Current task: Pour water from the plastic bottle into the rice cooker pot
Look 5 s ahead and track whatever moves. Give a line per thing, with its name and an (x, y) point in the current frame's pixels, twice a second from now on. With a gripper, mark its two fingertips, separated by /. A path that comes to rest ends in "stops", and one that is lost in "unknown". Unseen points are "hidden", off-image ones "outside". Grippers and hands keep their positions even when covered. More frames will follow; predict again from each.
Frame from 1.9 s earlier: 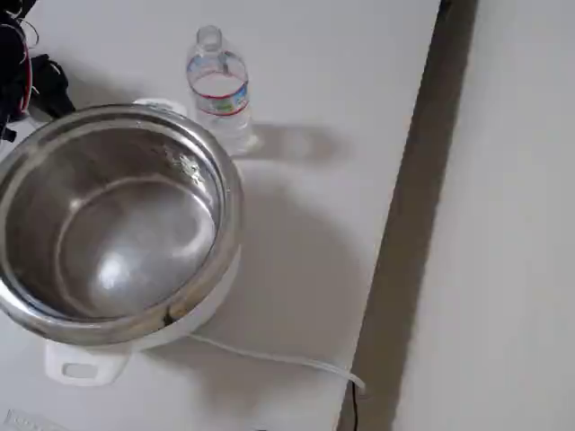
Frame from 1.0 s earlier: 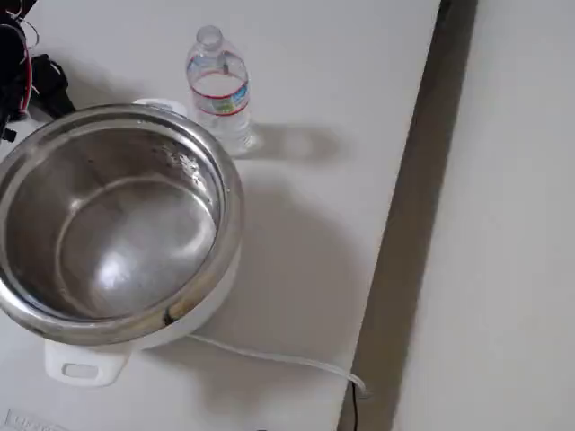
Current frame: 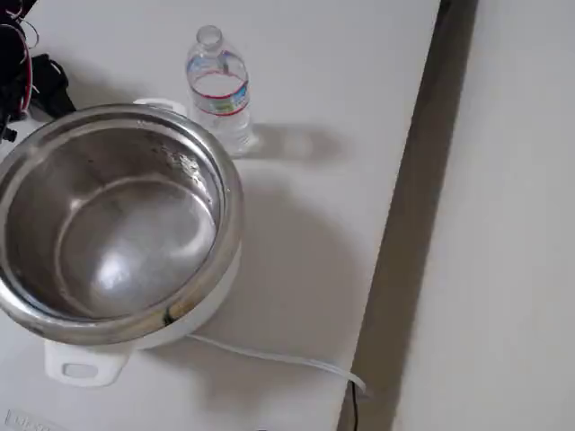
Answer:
clear plastic water bottle: (221, 94) (221, 94) (221, 94) (221, 94) (221, 101) (215, 101) (185, 72) (154, 43) (142, 51) (142, 84) (142, 117)
black robot gripper: (80, 137)/(86, 133) (114, 126)/(120, 106) (149, 114)/(154, 80) (183, 102)/(188, 53) (210, 126)/(217, 84) (227, 138)/(235, 102) (202, 108)/(212, 69) (178, 77)/(188, 36) (167, 75)/(173, 37) (165, 91)/(162, 62) (164, 108)/(152, 87)

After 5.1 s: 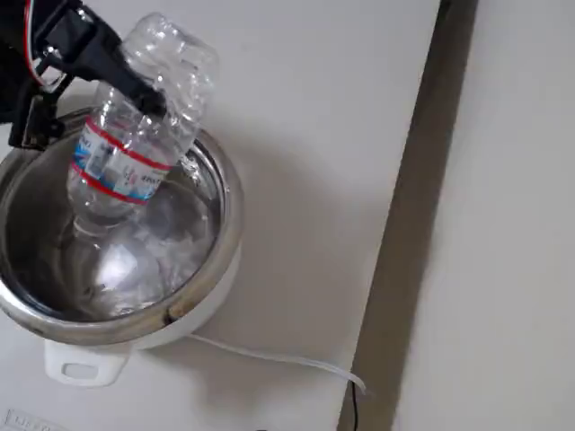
clear plastic water bottle: (142, 124) (134, 122) (129, 123) (126, 126) (126, 125) (136, 118) (145, 106) (154, 77) (163, 48) (186, 54) (218, 85)
black robot gripper: (164, 111)/(150, 92) (155, 111)/(141, 92) (147, 114)/(136, 95) (140, 118)/(133, 97) (137, 118)/(131, 96) (154, 108)/(143, 89) (168, 97)/(155, 78) (171, 82)/(165, 56) (173, 67)/(176, 34) (195, 86)/(202, 49) (232, 128)/(239, 90)

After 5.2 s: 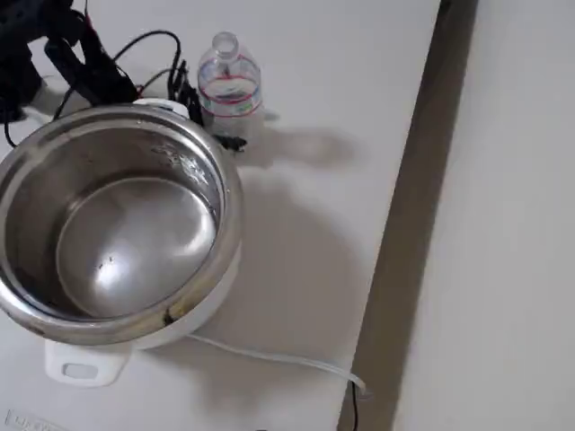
black robot gripper: (246, 145)/(253, 106) (229, 144)/(238, 100) (212, 144)/(223, 93) (193, 137)/(213, 80) (172, 125)/(207, 63) (159, 122)/(193, 59) (146, 119)/(180, 56) (122, 126)/(144, 87) (97, 134)/(108, 119) (87, 136)/(93, 131) (87, 136)/(93, 131)

